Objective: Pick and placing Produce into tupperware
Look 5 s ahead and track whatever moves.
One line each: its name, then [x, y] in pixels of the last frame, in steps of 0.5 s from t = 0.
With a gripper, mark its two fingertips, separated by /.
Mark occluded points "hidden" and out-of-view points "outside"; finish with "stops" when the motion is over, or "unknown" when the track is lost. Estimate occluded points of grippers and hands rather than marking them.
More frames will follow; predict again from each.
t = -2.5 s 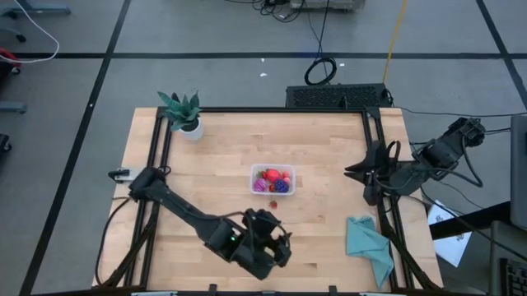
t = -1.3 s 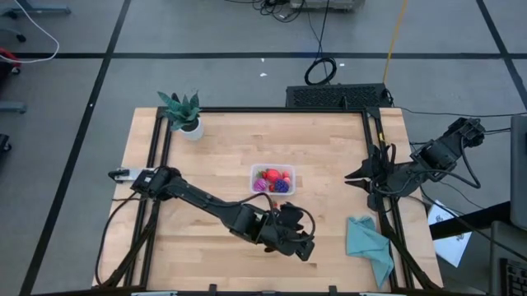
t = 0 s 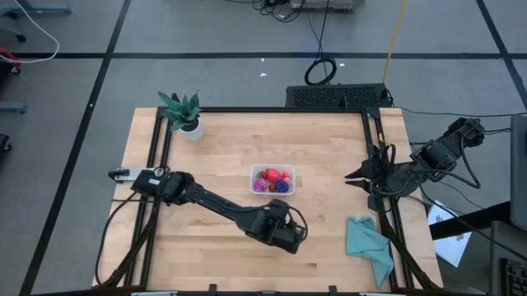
robot's left gripper: [281, 218]/[294, 224] [273, 213]/[285, 217] [272, 211]/[284, 215] [270, 205]/[282, 209] [269, 206]/[281, 209] [269, 203]/[281, 206] [272, 205]/[279, 207] [274, 206]/[278, 207] [277, 208]/[281, 209] [277, 214]/[281, 215] [278, 213]/[282, 214]

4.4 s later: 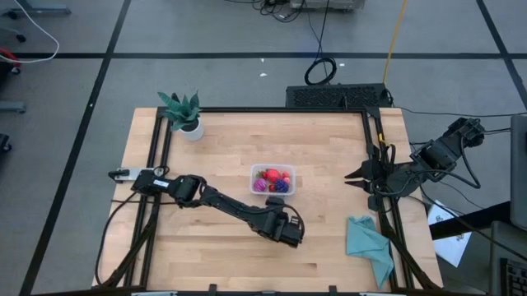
robot's left gripper: [277, 213]/[280, 214] [279, 213]/[284, 215] [273, 196]/[277, 197] [267, 184]/[271, 186] stops

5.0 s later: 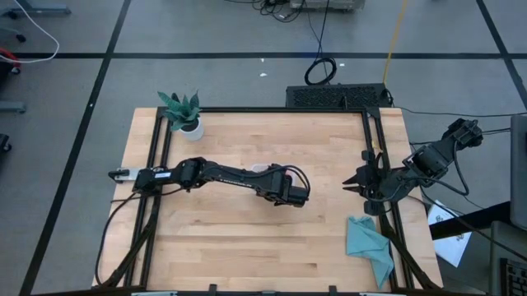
robot's left gripper: [265, 183]/[272, 186] [263, 178]/[271, 182] [259, 170]/[267, 175] [242, 176]/[249, 185] [222, 174]/[228, 184] [200, 171]/[206, 177] [198, 162]/[204, 167] [182, 142]/[189, 146] [184, 142]/[190, 146] [184, 136]/[190, 139] [202, 148]/[206, 152]
robot's right gripper: [343, 187]/[343, 184] [343, 188]/[343, 184] [345, 185]/[345, 181] [350, 179]/[349, 175] [367, 167]/[366, 163] [354, 175]/[354, 172] [358, 170]/[357, 167] [360, 169]/[359, 166] [353, 165]/[353, 161] [364, 145]/[365, 142] [351, 158]/[352, 155]

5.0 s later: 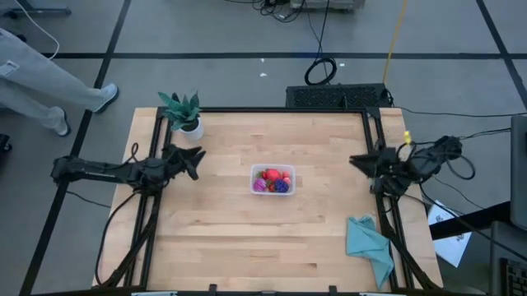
robot's left gripper: [202, 148]/[206, 152] [209, 150]/[213, 154] [208, 137]/[212, 141] [204, 139]/[208, 144] [197, 144]/[201, 149] [199, 148]/[203, 152] [203, 152]/[206, 157] stops
robot's right gripper: [351, 158]/[352, 155] [337, 172]/[338, 169] [338, 159]/[338, 156] [340, 156]/[341, 154] [341, 156]/[341, 153] [338, 157]/[339, 155] [333, 163]/[334, 160] stops

